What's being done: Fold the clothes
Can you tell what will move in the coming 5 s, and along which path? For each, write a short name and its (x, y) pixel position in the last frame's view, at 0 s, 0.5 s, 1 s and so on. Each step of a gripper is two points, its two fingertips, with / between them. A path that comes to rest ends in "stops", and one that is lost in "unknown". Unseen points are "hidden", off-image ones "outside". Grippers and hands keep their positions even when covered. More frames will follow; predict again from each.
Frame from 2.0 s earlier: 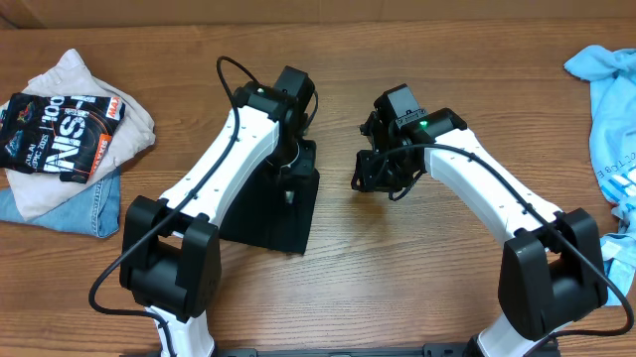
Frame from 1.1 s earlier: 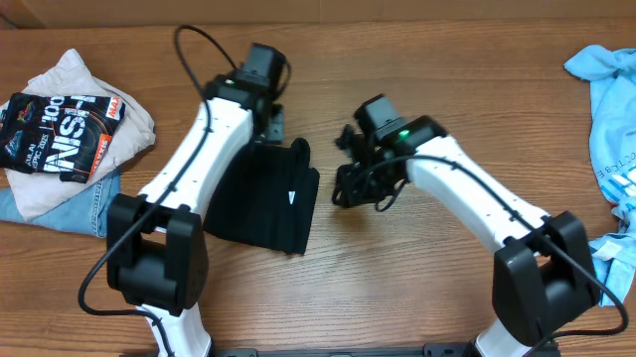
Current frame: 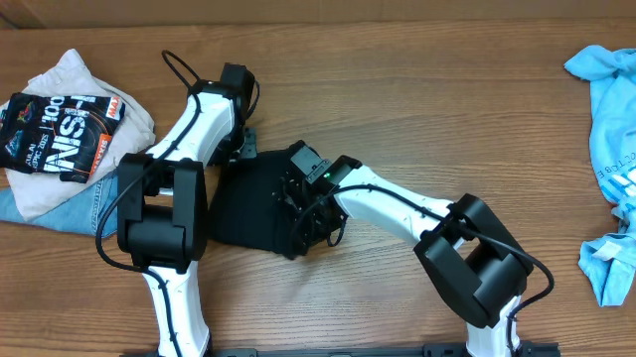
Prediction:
folded black garment: (263, 197) (281, 198) (281, 198) (281, 198) (281, 199) (280, 201) (281, 202) stops
robot's left gripper: (219, 166)/(240, 165) (212, 198)/(224, 198) (214, 199)/(227, 198) (227, 169)/(246, 164) (236, 202)/(256, 197) (237, 208)/(261, 202) (241, 216)/(258, 211) (241, 230)/(257, 224) (227, 168)/(265, 163) (227, 165)/(263, 163) (250, 154)/(274, 154)
robot's right gripper: (298, 246)/(298, 246) (354, 203)/(354, 203) (364, 183)/(368, 182) (294, 217)/(295, 217) (277, 238)/(278, 237) (292, 242)/(293, 242) (317, 227)/(318, 227) (330, 219)/(331, 219) stops

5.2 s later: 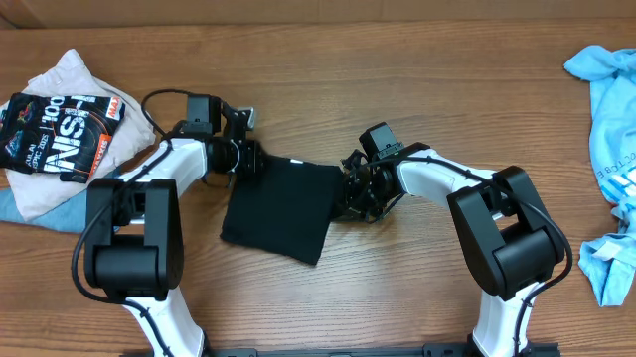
folded black garment: (283, 206) (260, 192) (206, 157) (131, 128) (84, 113) (75, 114) (67, 120) (63, 121) stops
robot's left gripper: (264, 162)/(269, 162) (249, 165)/(250, 165) (187, 106)/(188, 106) (107, 82)/(108, 82) (22, 64)/(23, 63) (6, 78)/(7, 77) outside/(10, 80) outside/(32, 59) (136, 86)/(182, 71) (187, 146)/(234, 131) (192, 153)/(247, 146)
robot's right gripper: (330, 218)/(331, 219) (354, 214)/(355, 215) (415, 187)/(417, 187) (424, 191)/(426, 191) (425, 190)/(426, 191) (425, 190)/(426, 190) (425, 190)/(426, 190) (418, 188)/(433, 192) (405, 153)/(446, 163) (418, 160)/(462, 168) (399, 188)/(447, 196)

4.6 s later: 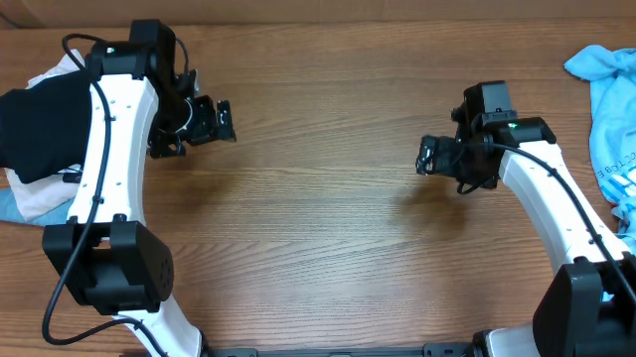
robot's left gripper: (188, 154)/(235, 139) (193, 151)/(250, 146) (181, 200)/(241, 210) (152, 182)/(215, 185) (125, 173)/(181, 166) (169, 178)/(225, 185) stops
robot's right gripper: (418, 167)/(462, 176) (392, 195)/(441, 199) (393, 211)/(446, 206) (426, 205)/(484, 204) (449, 174)/(507, 179) (454, 184)/(507, 192) (449, 192)/(500, 201) (448, 192)/(499, 201) (441, 194)/(490, 204) (442, 194)/(491, 204) (473, 205)/(528, 211)

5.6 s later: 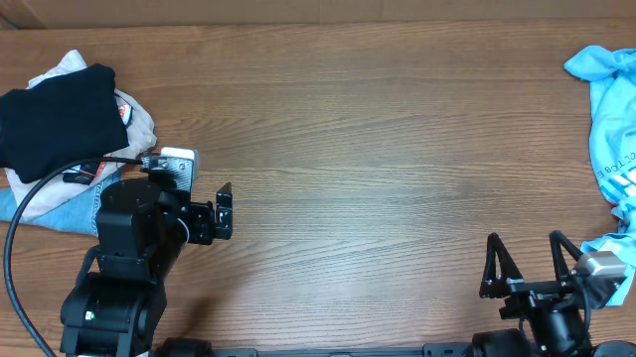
robot's left gripper: (168, 180)/(228, 186) (168, 180)/(228, 186) (168, 180)/(228, 186) (168, 180)/(228, 186) (168, 180)/(228, 186) (168, 180)/(228, 186) (168, 180)/(228, 187) (168, 180)/(228, 187) (168, 180)/(227, 187) (166, 213)/(225, 218) (165, 201)/(223, 203)
robot's right gripper: (490, 236)/(550, 233) (472, 206)/(529, 201) (452, 199)/(504, 193) (445, 205)/(495, 199) stops

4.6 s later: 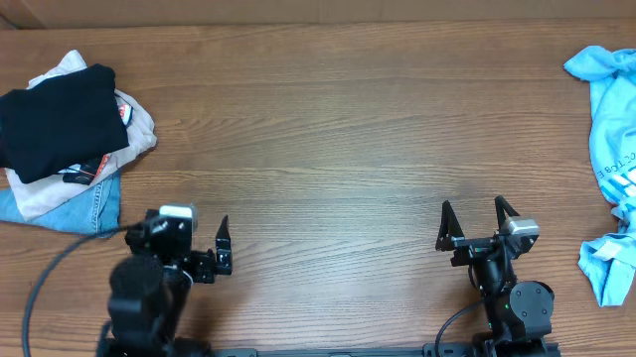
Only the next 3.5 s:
robot's left gripper: (168, 212)/(226, 217) (162, 199)/(220, 202) (171, 210)/(225, 210) (163, 211)/(217, 209) stops

